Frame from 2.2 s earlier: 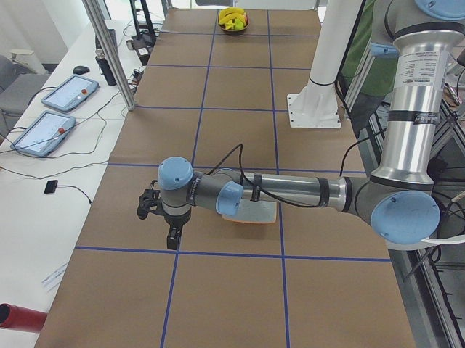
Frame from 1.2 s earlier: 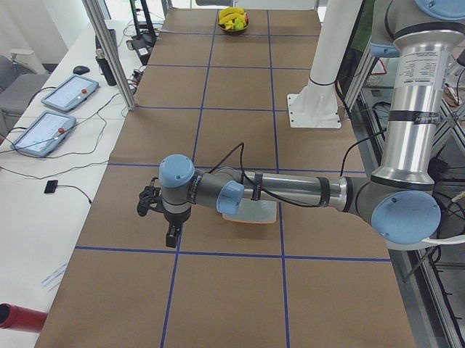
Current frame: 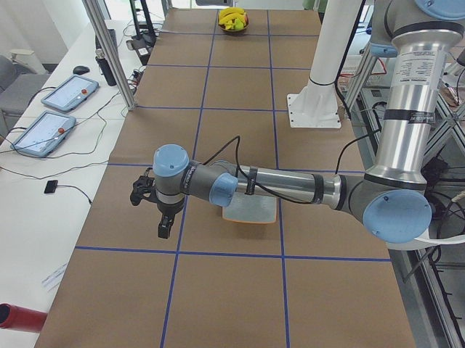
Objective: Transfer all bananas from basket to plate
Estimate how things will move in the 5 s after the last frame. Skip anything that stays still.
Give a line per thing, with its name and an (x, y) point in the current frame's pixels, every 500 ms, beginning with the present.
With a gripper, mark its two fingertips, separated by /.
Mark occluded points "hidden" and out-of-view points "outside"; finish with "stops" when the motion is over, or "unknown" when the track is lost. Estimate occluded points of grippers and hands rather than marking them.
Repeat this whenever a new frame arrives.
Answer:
robot's left gripper: (167, 235)/(175, 211) (164, 230)/(173, 206) (164, 228)/(173, 205) stops
robot's right gripper: (227, 5)/outside (224, 11)/(224, 6) (226, 17)/(225, 12) (225, 15)/(224, 10) (226, 13)/(224, 8) (227, 14)/(226, 8) (229, 15)/(227, 10) (230, 16)/(229, 11) (230, 17)/(229, 13) (230, 17)/(229, 15) (226, 13)/(226, 11)

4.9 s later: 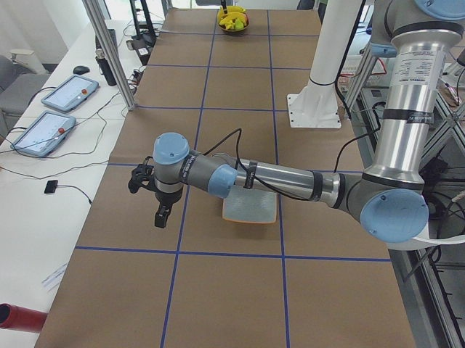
yellow banana: (230, 9) hidden hidden (195, 8) (191, 11) (187, 14) (185, 18) (184, 22) (183, 29) (182, 36) (182, 41)
robot's left gripper: (163, 225)/(172, 202) (163, 225)/(172, 202) (153, 202)/(163, 181) (161, 151)/(166, 133) (177, 114)/(176, 95) (196, 90)/(190, 71) (205, 78)/(197, 61) (216, 69)/(207, 53) (215, 68)/(205, 53) (206, 64)/(194, 52) (200, 66)/(187, 55)
robot's right gripper: (228, 15)/(228, 13) (222, 3)/(221, 1) outside (195, 6)/(198, 5) (187, 13)/(191, 13) (182, 16)/(187, 18) (181, 21)/(186, 23) (180, 23)/(185, 26) (179, 32)/(184, 36) (178, 36)/(183, 41) (180, 42)/(185, 47)

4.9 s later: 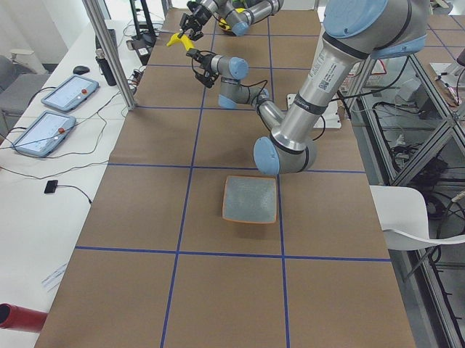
yellow banana: (182, 41) (182, 43) (182, 45) (182, 48) (183, 48) (184, 49) (184, 50) (185, 51) (184, 51) (178, 54) (166, 73)
robot's left gripper: (200, 66)/(188, 54) (200, 66)/(187, 55) (200, 67)/(188, 56) (201, 65)/(189, 54) (200, 65)/(189, 55) (198, 65)/(189, 57) (196, 64)/(189, 57) (195, 63)/(190, 58) (196, 63)/(191, 58) (188, 65)/(183, 60) (173, 79)/(168, 72)
robot's right gripper: (179, 40)/(184, 46) (180, 45)/(186, 50) (180, 46)/(186, 51) (181, 47)/(186, 52) (182, 49)/(188, 54) (183, 50)/(189, 55) (184, 51)/(189, 56) (184, 51)/(190, 56) (182, 46)/(194, 57) (183, 44)/(194, 55) (182, 41)/(192, 46)

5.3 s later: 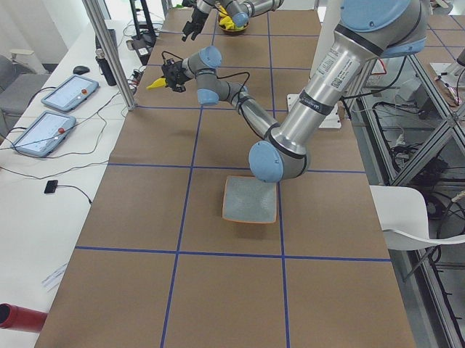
yellow banana: (159, 83) (157, 110) (160, 133) (171, 147) (182, 162) (193, 172) (201, 174) (210, 176) (217, 178) (221, 181) (225, 184)
robot's left gripper: (167, 86)/(164, 78) (158, 101)/(158, 94) (163, 130)/(163, 124) (183, 150)/(181, 142) (192, 166)/(190, 156) (208, 170)/(205, 161) (223, 171)/(221, 163) (226, 175)/(223, 166) (230, 177)/(228, 168) (235, 180)/(232, 171) (238, 185)/(235, 176)
robot's right gripper: (184, 43)/(193, 42) (189, 33)/(195, 26) (195, 24)/(197, 14) (199, 20)/(201, 11) stops

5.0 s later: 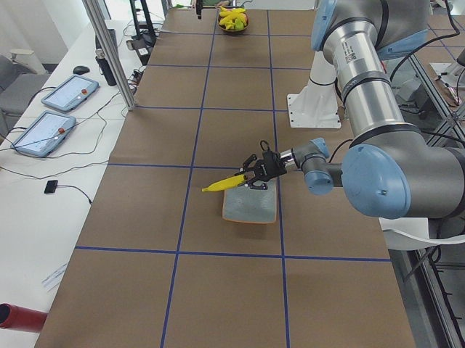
yellow banana: (225, 184) (229, 187) (233, 190) (237, 192) (241, 194) (246, 196) stops
robot's left gripper: (238, 185)/(235, 176) (242, 188)/(239, 179) (246, 191)/(243, 182) (247, 193)/(244, 184) (247, 193)/(245, 183) (249, 195)/(245, 178) (252, 197)/(246, 175) (252, 190)/(247, 168) (248, 176)/(245, 154) (234, 162)/(233, 142) (209, 143)/(208, 125)

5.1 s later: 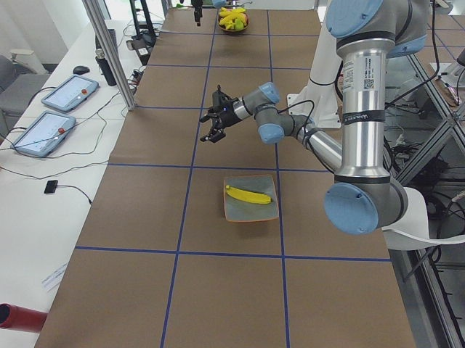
robot's left gripper: (200, 140)/(200, 122) (159, 139)/(161, 123) (132, 162)/(138, 148) (143, 187)/(153, 172) (164, 206)/(174, 188) (172, 219)/(183, 200) (173, 219)/(184, 200) (173, 219)/(184, 200) (172, 218)/(183, 199) stops
robot's right gripper: (201, 28)/(203, 20) (203, 24)/(205, 16) (213, 17)/(214, 9) (219, 13)/(219, 5) (222, 10)/(222, 3) (224, 12)/(224, 5) (223, 13)/(223, 7) (227, 15)/(228, 11) (231, 18)/(232, 14) (233, 21)/(234, 17) (235, 22)/(235, 19)

